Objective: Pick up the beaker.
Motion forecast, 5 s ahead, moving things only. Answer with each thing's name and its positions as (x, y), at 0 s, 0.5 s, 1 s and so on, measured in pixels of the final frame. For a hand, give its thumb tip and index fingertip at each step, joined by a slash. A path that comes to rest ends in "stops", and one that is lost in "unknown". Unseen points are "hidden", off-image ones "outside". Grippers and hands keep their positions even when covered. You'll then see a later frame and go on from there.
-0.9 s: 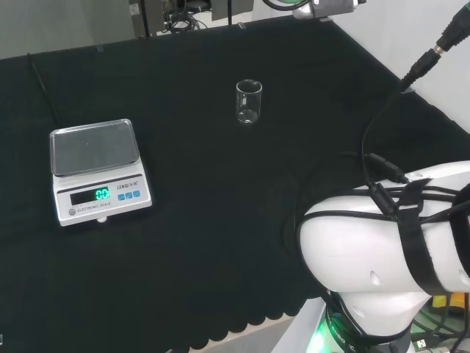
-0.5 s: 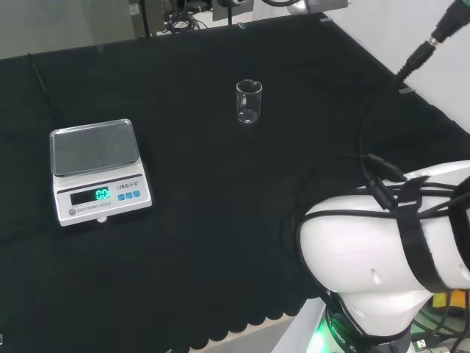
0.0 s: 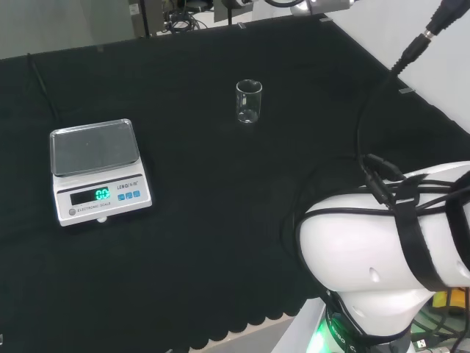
five-fingered robot hand: (227, 5)/(250, 0) (233, 3)/(254, 0) (237, 21)/(256, 1) (239, 38)/(256, 7) (239, 53)/(254, 21) (239, 69)/(252, 35) (232, 73)/(246, 39) (228, 88)/(241, 56) (228, 101)/(240, 70) (239, 110)/(240, 85) (238, 103)/(242, 77)

